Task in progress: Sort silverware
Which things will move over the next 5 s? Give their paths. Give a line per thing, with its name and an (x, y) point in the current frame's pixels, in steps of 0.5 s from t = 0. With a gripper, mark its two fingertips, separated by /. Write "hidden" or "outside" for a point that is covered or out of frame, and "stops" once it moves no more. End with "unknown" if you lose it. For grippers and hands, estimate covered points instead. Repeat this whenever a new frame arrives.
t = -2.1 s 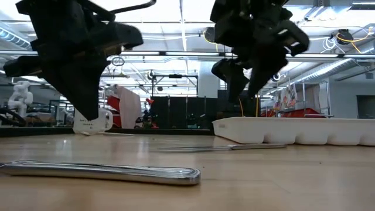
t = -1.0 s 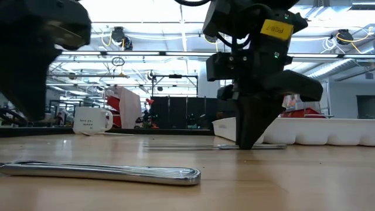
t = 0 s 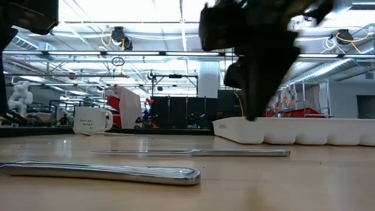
silver table knife: (191, 152) (191, 152) (191, 152) (207, 140) (226, 103) (255, 86) (280, 108) hidden hidden hidden hidden
robot's left gripper: outside outside (1, 116)/(1, 116) (14, 112)/(14, 112) (16, 111)/(16, 111) (16, 111)/(16, 111) (28, 109)/(28, 109) (30, 109)/(30, 109) outside outside outside
robot's right gripper: (256, 112)/(251, 116) (238, 145)/(228, 145) (244, 186)/(242, 184) (237, 150)/(237, 150) (245, 104)/(245, 104) (261, 83)/(261, 83) (281, 103)/(281, 103) (285, 125)/(286, 125) (272, 120)/(285, 122) (263, 90)/(276, 96) (257, 83)/(270, 90)

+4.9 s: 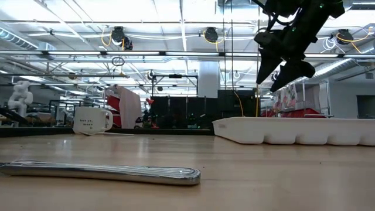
silver fork: (105, 134) (105, 134) (105, 134) (105, 134) (105, 134) (100, 131) (100, 131) (111, 133) (110, 131) (112, 132) (117, 134)
robot's left gripper: outside (57, 86)/(65, 85) (96, 97)/(102, 94) (72, 120)/(79, 119) (72, 121)/(78, 121) (69, 130)/(84, 130) (76, 131)/(92, 130) (76, 125)/(92, 124) (80, 136)/(96, 134) (98, 124)/(112, 120) (74, 124)/(90, 124)
robot's right gripper: (258, 83)/(271, 91) (255, 82)/(267, 89) (256, 82)/(266, 88) (257, 83)/(266, 88) (257, 83)/(266, 88) (257, 84)/(265, 88) stops

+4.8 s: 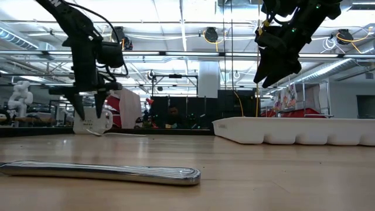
silver fork: (116, 134) (118, 134) (123, 134) (150, 108) (179, 76) (221, 60) (267, 63) (272, 74) (277, 77) (282, 67) (288, 64)
robot's left gripper: (84, 120)/(99, 118) (82, 130)/(98, 128) (91, 137)/(98, 135) (128, 119)/(128, 118) (162, 74)/(162, 74) (206, 57)/(206, 57) (246, 63)/(246, 63) (245, 75)/(245, 75) (249, 74)/(249, 74) (252, 61)/(252, 61) (257, 56)/(257, 56)
robot's right gripper: (255, 82)/(263, 87) (255, 82)/(263, 87) (256, 85)/(264, 89) (257, 79)/(264, 86) (264, 52)/(267, 61) (282, 20)/(283, 30) (297, 28)/(299, 37) (275, 39)/(277, 45) (261, 58)/(259, 66) (256, 56)/(254, 64) (257, 61)/(257, 62)

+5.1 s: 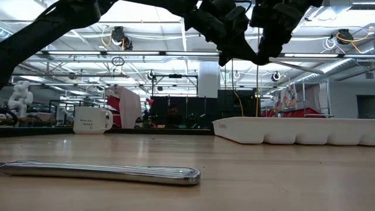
silver fork: (289, 66) (288, 70) (300, 86) hidden hidden hidden hidden hidden hidden hidden hidden
robot's left gripper: (257, 57)/(257, 57) (253, 62)/(255, 55) (228, 65)/(234, 59) (223, 64)/(229, 58) (220, 66)/(226, 60) (219, 66)/(225, 60) (219, 66)/(225, 60) (216, 68)/(221, 61) stops
robot's right gripper: (257, 62)/(257, 62) (257, 62)/(257, 62) (275, 79)/(275, 79) (290, 111)/(290, 111) (295, 125)/(295, 125) (287, 113)/(294, 118) (334, 58)/(329, 63) outside/(371, 87) outside outside outside

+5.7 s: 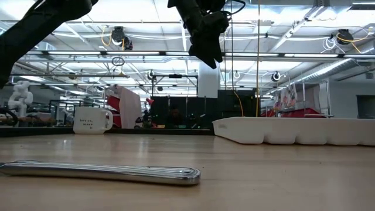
silver spoon: hidden hidden (371, 125) (363, 138) (359, 147) (359, 147) (357, 130) (336, 127) (320, 63) (281, 62) (290, 79)
robot's left gripper: (216, 68)/(221, 61) (216, 68)/(221, 61) (215, 68)/(220, 62) (210, 70)/(212, 65) (207, 72)/(209, 67) (208, 72)/(209, 67) (209, 71)/(211, 67) (211, 71)/(213, 66) (209, 71)/(211, 67) (199, 74)/(199, 69) (195, 75)/(195, 69)
robot's right gripper: outside outside outside outside outside outside outside outside outside (313, 61)/(313, 61) (299, 73)/(299, 73)

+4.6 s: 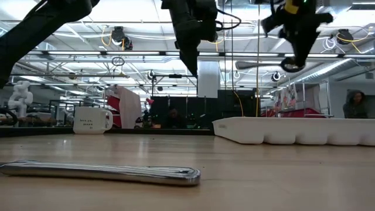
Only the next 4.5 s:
silver spoon: (272, 64) (295, 82) (311, 106) hidden hidden hidden hidden hidden hidden hidden
robot's left gripper: (196, 75)/(196, 70) (196, 75)/(196, 69) (197, 75)/(199, 69) (197, 75)/(198, 69) (196, 75)/(197, 70) (185, 72)/(185, 62) (140, 45)/(142, 32) (29, 77)/(49, 70) outside outside
robot's right gripper: (303, 65)/(303, 65) (300, 75)/(300, 75) (300, 103)/(300, 103) (294, 122)/(294, 122) (292, 125)/(290, 126) (287, 104)/(282, 105) (278, 33)/(277, 37) (280, 21)/(278, 26) (278, 23)/(276, 27) (270, 19)/(269, 23)

